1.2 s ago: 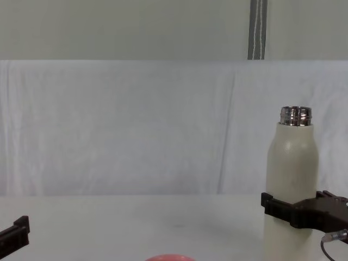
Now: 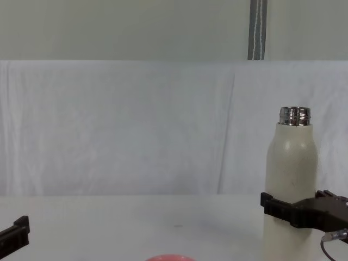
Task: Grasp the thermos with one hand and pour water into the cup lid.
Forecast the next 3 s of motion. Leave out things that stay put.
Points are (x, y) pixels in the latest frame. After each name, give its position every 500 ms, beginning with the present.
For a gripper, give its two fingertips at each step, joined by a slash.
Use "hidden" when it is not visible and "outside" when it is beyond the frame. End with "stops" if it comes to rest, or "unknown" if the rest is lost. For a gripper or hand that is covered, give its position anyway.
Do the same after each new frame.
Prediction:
robot's right gripper: (261, 193)/(301, 190) (264, 199)/(303, 194) (265, 212)/(304, 206) (269, 220)/(308, 212) (292, 212)/(336, 205) (287, 192)/(334, 184) (278, 197)/(326, 188)

